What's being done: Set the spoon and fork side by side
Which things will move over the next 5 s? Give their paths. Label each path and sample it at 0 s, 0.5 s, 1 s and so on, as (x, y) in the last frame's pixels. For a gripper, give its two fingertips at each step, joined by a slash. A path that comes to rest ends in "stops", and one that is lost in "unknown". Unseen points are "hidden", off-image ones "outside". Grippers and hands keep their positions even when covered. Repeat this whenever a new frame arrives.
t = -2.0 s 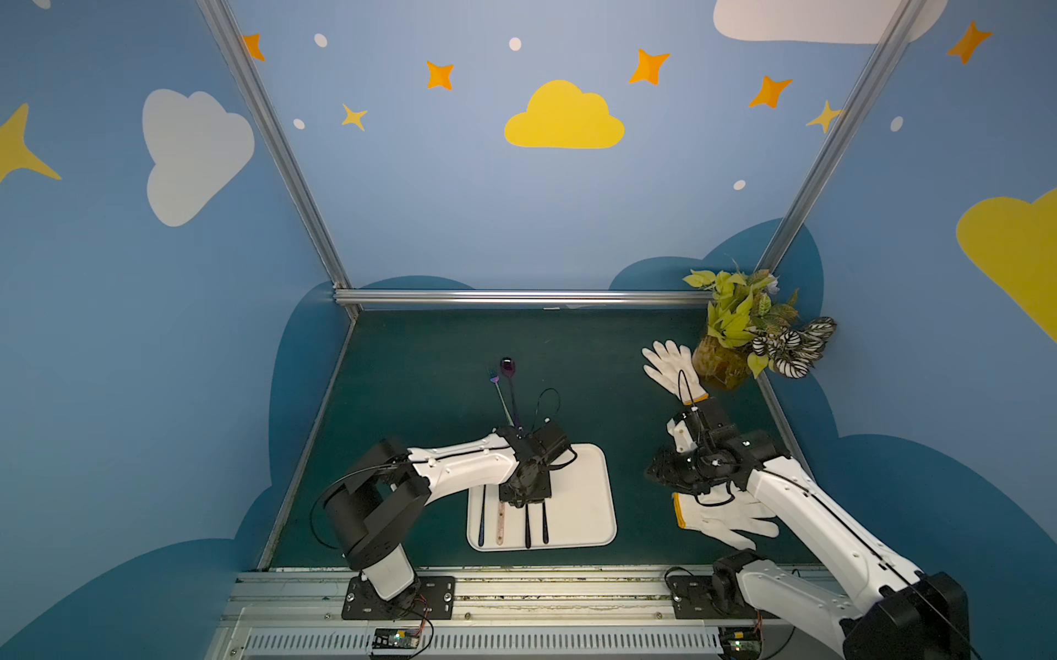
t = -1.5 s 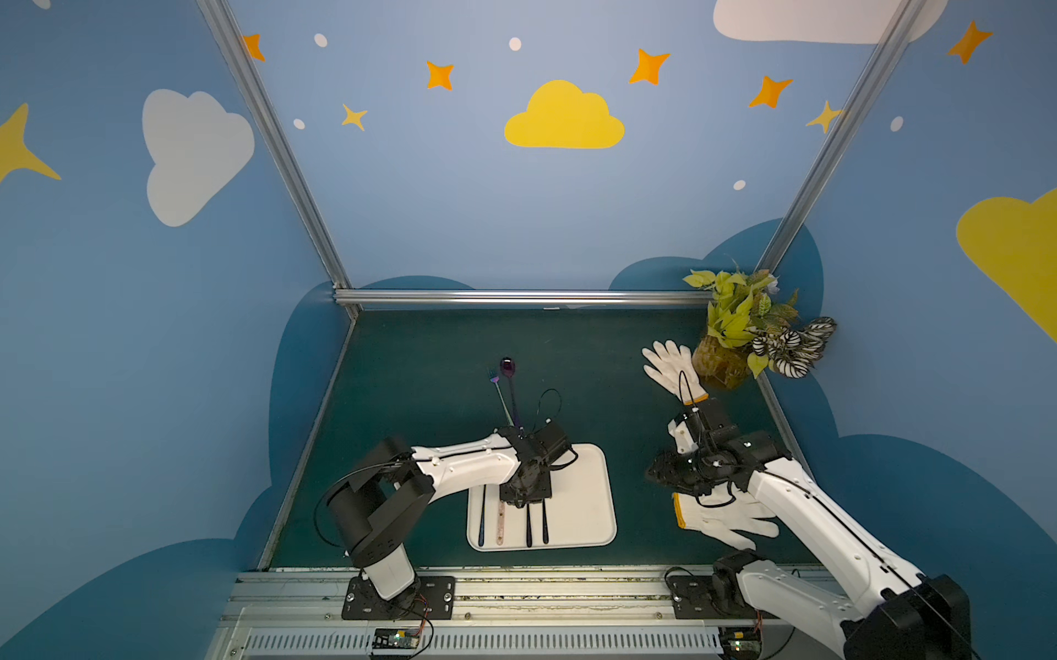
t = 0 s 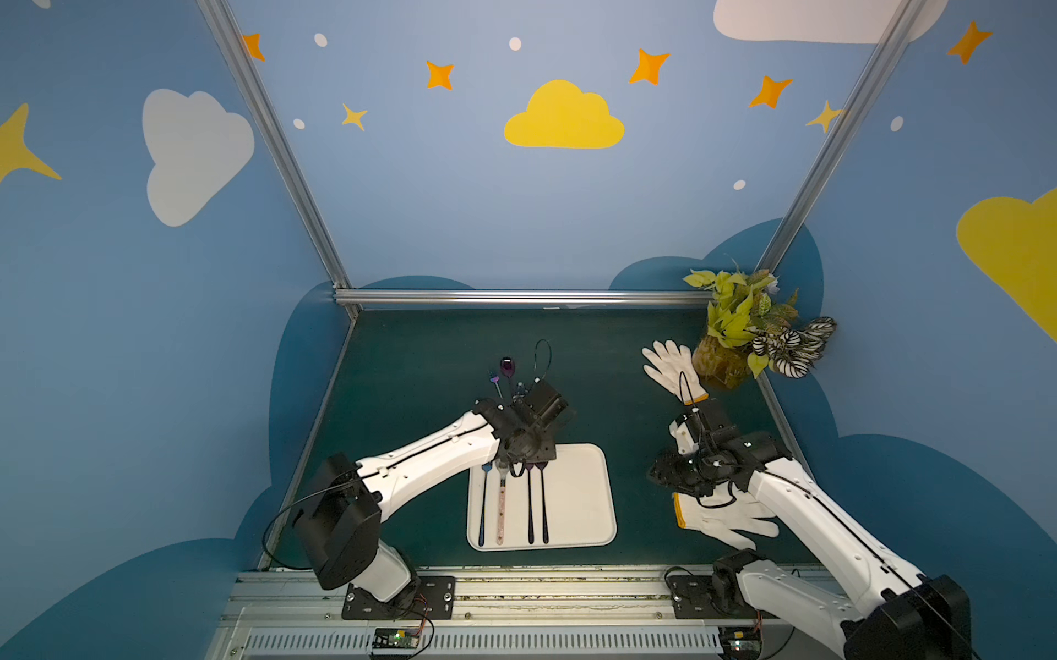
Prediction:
iridescent fork: (502, 398) (502, 398) (502, 398) (502, 398) (498, 394) (495, 390) (535, 452) (568, 490) stops
robot's left gripper: (523, 453)/(547, 450) (496, 406)/(517, 400) (497, 388)/(512, 384) (490, 393)/(501, 389) (492, 387)/(492, 387) (487, 368)/(487, 368) (532, 439)/(532, 439) (567, 476)/(567, 476) (572, 476)/(572, 476) (570, 477)/(570, 477) (563, 480)/(573, 479)

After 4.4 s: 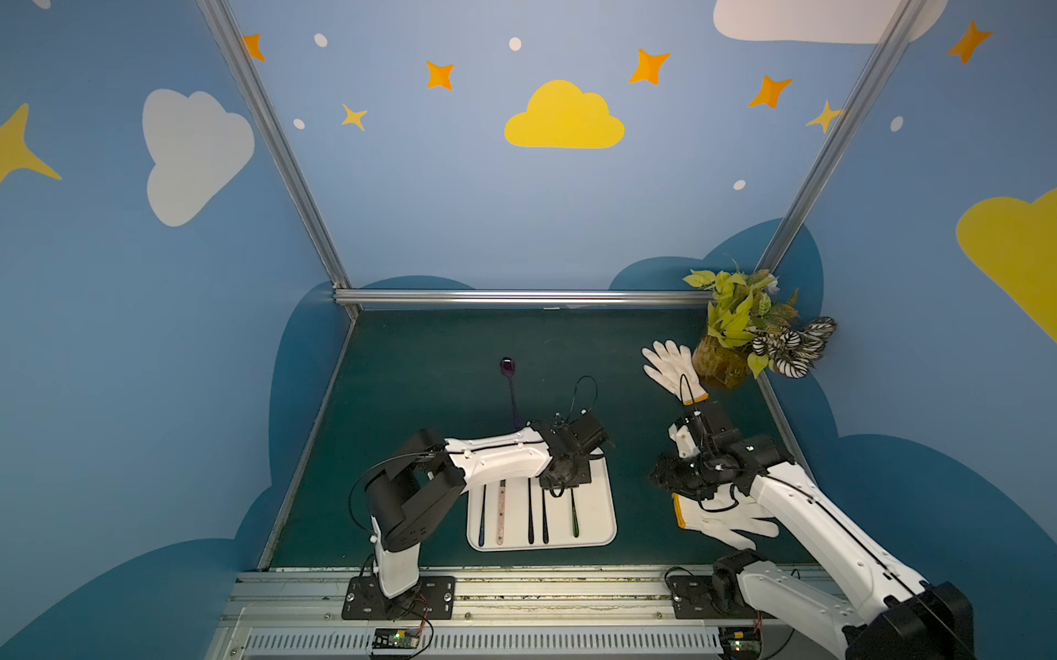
dark purple spoon: (510, 388) (510, 388) (510, 388) (510, 388) (510, 388) (511, 384) (512, 374) (514, 365) (546, 413) (578, 462) (589, 482)
robot's left gripper: (571, 475)/(571, 475) (564, 480)/(571, 480) (557, 459)/(582, 456) (499, 399)/(525, 393) (504, 387)/(522, 383) (508, 388)/(517, 386) (509, 387)/(509, 387) (512, 361)/(512, 361) (567, 427)/(567, 427) (587, 469)/(587, 469) (588, 474)/(588, 474)

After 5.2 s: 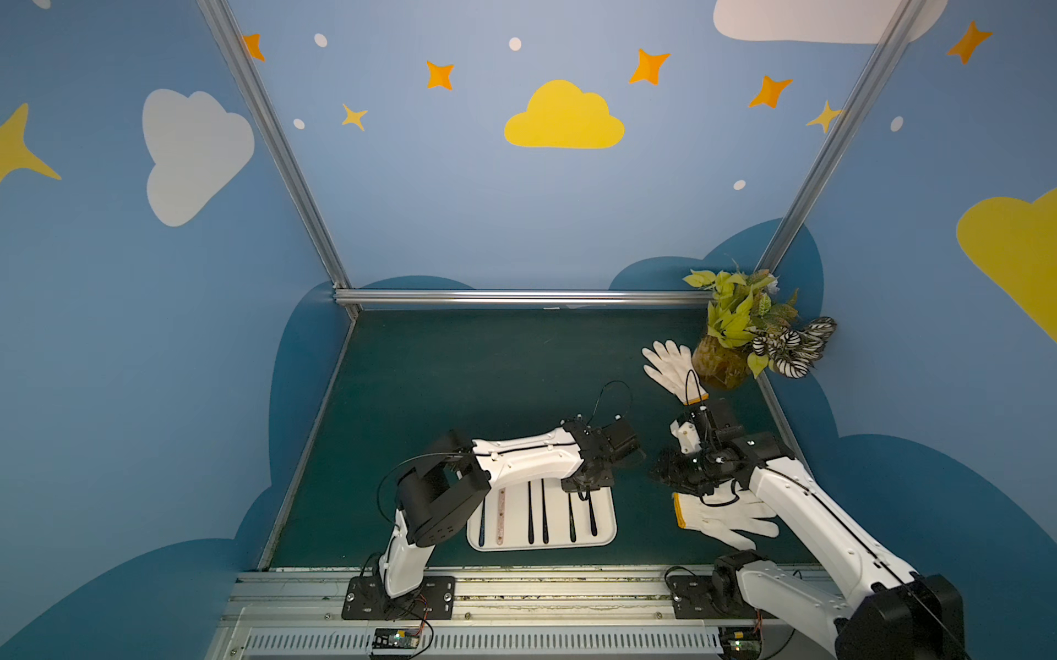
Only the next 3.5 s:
robot's left gripper: (587, 477)/(587, 477) (585, 481)/(586, 481) (580, 482)/(586, 481) (577, 467)/(610, 467) (463, 374)/(508, 376) (414, 418)/(454, 420) (425, 409)/(463, 415) (425, 398)/(463, 404)
robot's right gripper: (648, 475)/(665, 482) (648, 476)/(666, 483) (648, 477)/(666, 484) (648, 476)/(671, 484) (671, 424)/(713, 430) (678, 409)/(718, 414) (678, 406)/(717, 410) (680, 398)/(720, 402)

